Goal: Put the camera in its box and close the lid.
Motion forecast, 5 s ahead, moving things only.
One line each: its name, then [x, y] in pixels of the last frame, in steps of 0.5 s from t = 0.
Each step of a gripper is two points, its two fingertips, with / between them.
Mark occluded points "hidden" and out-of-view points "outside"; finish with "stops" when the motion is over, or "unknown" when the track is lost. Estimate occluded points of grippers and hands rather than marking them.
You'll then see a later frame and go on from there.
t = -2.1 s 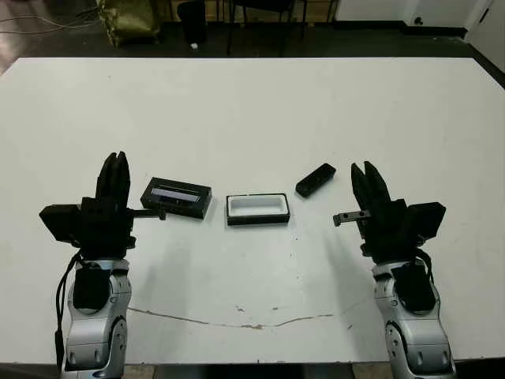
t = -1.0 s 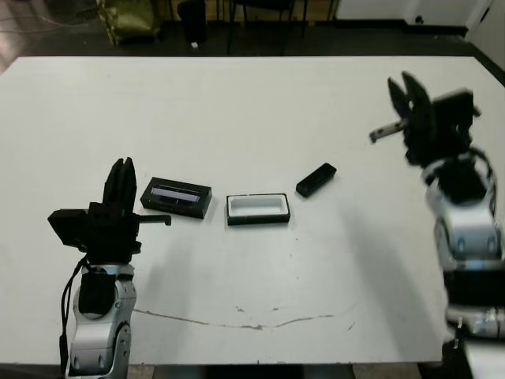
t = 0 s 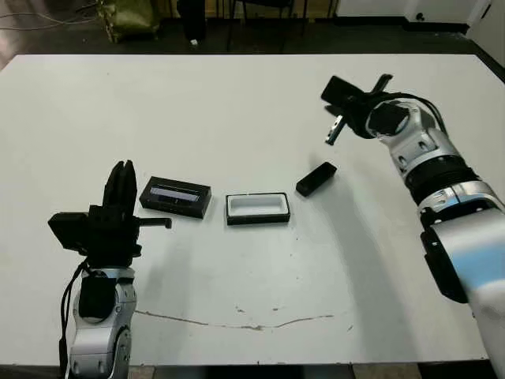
left gripper: [122, 161]/[129, 160] [125, 165]/[133, 164] [126, 165]/[134, 164] [127, 165]/[135, 164] [127, 166]/[136, 165] [128, 166]/[136, 165] [128, 166]/[137, 165] [128, 167]/[136, 166] stops
right gripper: [325, 107]/[331, 100] [312, 137]/[316, 129] [320, 148]/[323, 139] [320, 157]/[322, 148] [321, 159]/[323, 150] [324, 161]/[326, 152] [327, 163]/[329, 154] [330, 166]/[331, 157] [331, 165]/[332, 156] [331, 156]/[332, 148] [322, 150]/[324, 141]

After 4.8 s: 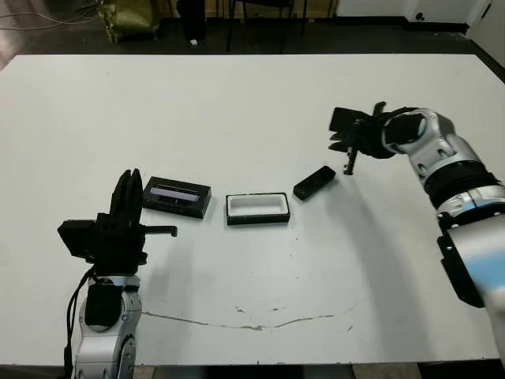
small black camera: [315, 182] [315, 182] [316, 184] [318, 187] [319, 189] [319, 193] [318, 198] [316, 203] stops
right gripper: [328, 147]/[330, 138] [312, 155]/[314, 146] [311, 165]/[313, 156] [320, 172]/[321, 163] [328, 177]/[328, 167] [330, 183]/[331, 174] [331, 193]/[330, 185] [330, 201]/[329, 192] [333, 196]/[333, 186] [346, 161]/[350, 152] [348, 165]/[355, 158]

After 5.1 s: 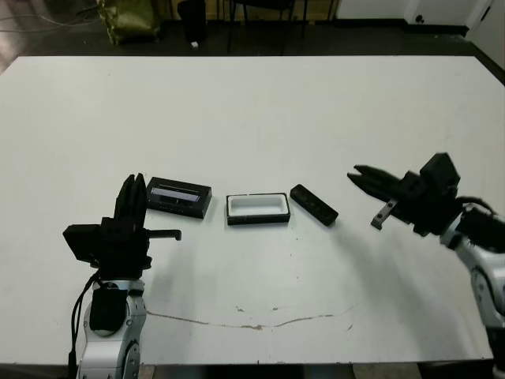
small black camera: [315, 205] [315, 205] [315, 205] [315, 205] [315, 205] [316, 200] [322, 177] [329, 154] [326, 139] [291, 158] [277, 169]
right gripper: [347, 174]/[354, 167] [337, 197]/[357, 179] [317, 220]/[357, 184] [316, 218]/[347, 191] [313, 223]/[343, 197] [314, 218]/[338, 196] [324, 193]/[343, 174] [334, 168]/[347, 153] [335, 152]/[343, 138] [304, 167]/[307, 148] [290, 177]/[292, 157]

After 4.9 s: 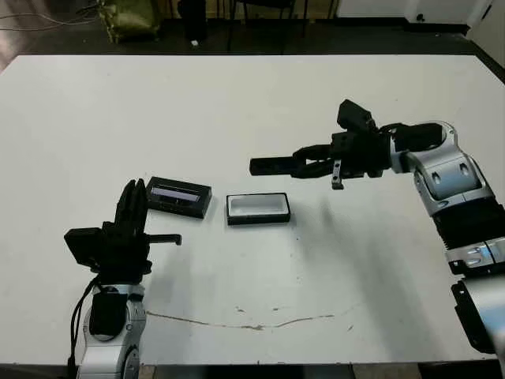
small black camera: [278, 166] [275, 181] [267, 195] [263, 200] [258, 202] stops
left gripper: [133, 180]/[140, 179] [133, 180]/[141, 179] [135, 181]/[143, 179] [135, 181]/[143, 179] [135, 181]/[143, 179] [135, 182]/[144, 180] [134, 183]/[143, 181] [134, 183]/[143, 182] [132, 180]/[140, 179] [118, 131]/[128, 133] [178, 107]/[183, 115]
right gripper: [290, 174]/[293, 155] [288, 188]/[289, 168] [281, 200]/[280, 181] [278, 205]/[276, 186] [273, 209]/[270, 189] [270, 209]/[268, 188] [269, 209]/[269, 182] [268, 212]/[272, 167] [286, 156]/[299, 130] [350, 176]/[359, 168] [350, 178]/[361, 172]

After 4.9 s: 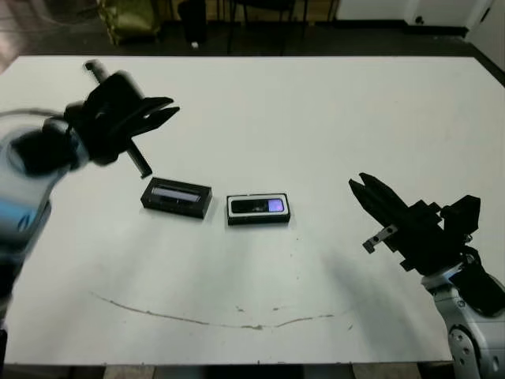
black box lid: [176, 197] [176, 197] [176, 197] [176, 200] [173, 206] [164, 214] [151, 222] [144, 222] [138, 221] [133, 220] [132, 220]
left gripper: [174, 100]/[180, 108] [195, 136]/[197, 143] [202, 158]/[201, 164] [209, 181]/[205, 186] [208, 199]/[202, 204] [197, 211]/[191, 215] [185, 233]/[178, 238] [192, 240]/[186, 247] [203, 243]/[198, 251] [215, 245]/[211, 255] [173, 216]/[174, 222]
right gripper: [350, 180]/[360, 174] [353, 171]/[364, 164] [354, 175]/[365, 168] [354, 177]/[365, 170] [353, 177]/[365, 171] [353, 178]/[363, 172] [352, 178]/[362, 172] [349, 180]/[359, 173] [345, 182]/[356, 175] [342, 184]/[352, 177] [340, 185]/[350, 178]

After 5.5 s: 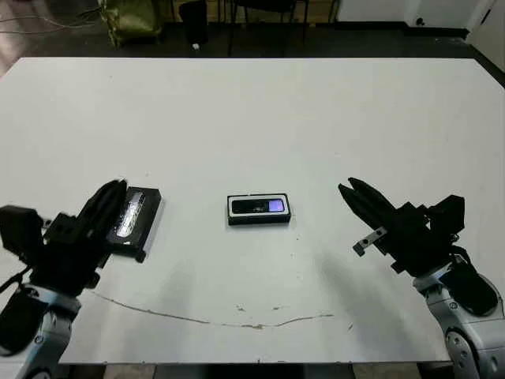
left gripper: [118, 180]/[125, 180] [110, 193]/[151, 201] [101, 194]/[161, 200] [106, 201]/[163, 204] [99, 204]/[155, 214] [100, 212]/[155, 223] [103, 221]/[157, 232] [106, 230]/[159, 240] [103, 231]/[157, 238] [99, 231]/[149, 233] [96, 231]/[140, 231]
right gripper: [339, 185]/[349, 178] [338, 186]/[348, 178] [335, 187]/[346, 180] [335, 188]/[346, 182] [334, 192]/[344, 185] stops

